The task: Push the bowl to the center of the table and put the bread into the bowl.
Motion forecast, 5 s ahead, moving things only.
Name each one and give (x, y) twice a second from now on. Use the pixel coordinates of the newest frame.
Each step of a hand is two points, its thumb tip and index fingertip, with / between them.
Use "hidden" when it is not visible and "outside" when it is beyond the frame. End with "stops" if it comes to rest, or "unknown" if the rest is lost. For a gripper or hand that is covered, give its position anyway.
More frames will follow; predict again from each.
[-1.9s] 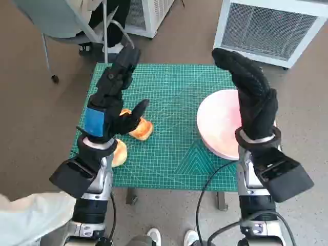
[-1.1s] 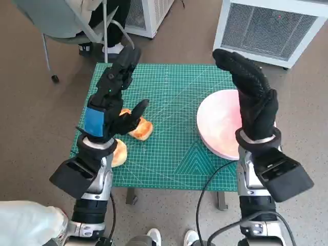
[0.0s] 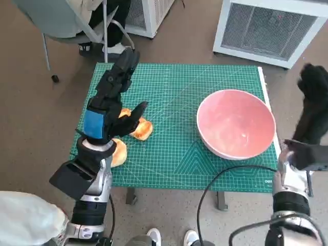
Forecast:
pink bowl: (236, 125) (236, 125) (236, 125) (227, 121) (208, 118) (191, 117) (187, 116) stops
hand on the left: (146, 104)/(136, 53) (146, 104)/(136, 53) (145, 104)/(135, 53) (141, 103)/(133, 51) (136, 103)/(127, 53) (131, 104)/(121, 55) (120, 106)/(110, 62) (110, 102)/(109, 64) (111, 110)/(119, 78) (115, 121)/(131, 95) (118, 129)/(138, 106)
hand on the right: (326, 85)/(308, 67) (317, 97)/(297, 84) (307, 107)/(286, 99) (288, 107)/(267, 101) (271, 96)/(252, 92) (254, 87)/(235, 85) (258, 79)/(239, 76) (272, 61)/(246, 48) (273, 76)/(236, 51) (270, 99)/(221, 63) (269, 113)/(213, 71)

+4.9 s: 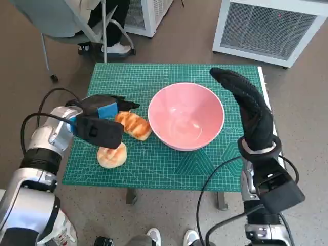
long striped bread: (134, 125) (134, 125) (132, 123) (123, 115) (114, 106) (114, 78) (149, 73) (182, 95) (186, 104) (189, 113) (189, 119)
hand on the left: (117, 129)/(138, 106) (121, 130)/(141, 109) (122, 130)/(141, 110) (115, 122)/(131, 101) (107, 114)/(120, 93) (107, 89)/(120, 63) (140, 84)/(156, 56) (172, 104)/(192, 80) (164, 112)/(187, 83) (155, 120)/(183, 86) (132, 134)/(157, 97)
hand on the right: (269, 113)/(213, 71) (268, 114)/(212, 72) (267, 114)/(212, 74) (267, 114)/(212, 75) (267, 115)/(213, 75) (267, 115)/(212, 75) (267, 115)/(213, 76) (270, 114)/(216, 75) (271, 114)/(217, 75) stops

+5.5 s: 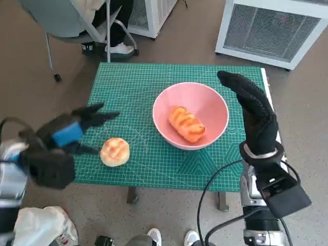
round bread bun: (112, 153) (112, 153) (112, 153) (112, 153) (113, 151) (114, 151) (122, 116) (156, 103) (183, 97) (190, 109) (196, 112)
hand on the left: (98, 151)/(118, 114) (102, 159)/(121, 122) (106, 167)/(125, 131) (110, 171)/(129, 138) (111, 166)/(130, 137) (113, 165)/(130, 142) (117, 131)/(137, 104) (152, 120)/(173, 93) (180, 114)/(202, 87) (183, 116)/(207, 81) (187, 111)/(203, 68)
hand on the right: (275, 115)/(220, 74) (272, 116)/(218, 76) (270, 117)/(215, 77) (271, 117)/(215, 77) (271, 118)/(215, 78) (271, 118)/(215, 78) (269, 118)/(214, 79) (269, 119)/(213, 79) (269, 119)/(213, 79) (269, 119)/(214, 79) (271, 119)/(217, 79)

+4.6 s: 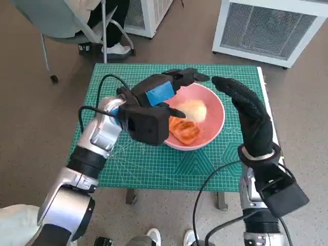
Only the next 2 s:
hand on the left: (184, 116)/(208, 78) (188, 110)/(201, 65) (180, 103)/(178, 49) (166, 104)/(154, 47) (157, 106)/(148, 49)
hand on the right: (270, 119)/(214, 79) (272, 118)/(217, 78) (276, 109)/(222, 71) (282, 101)/(225, 60) (289, 95)/(229, 50)

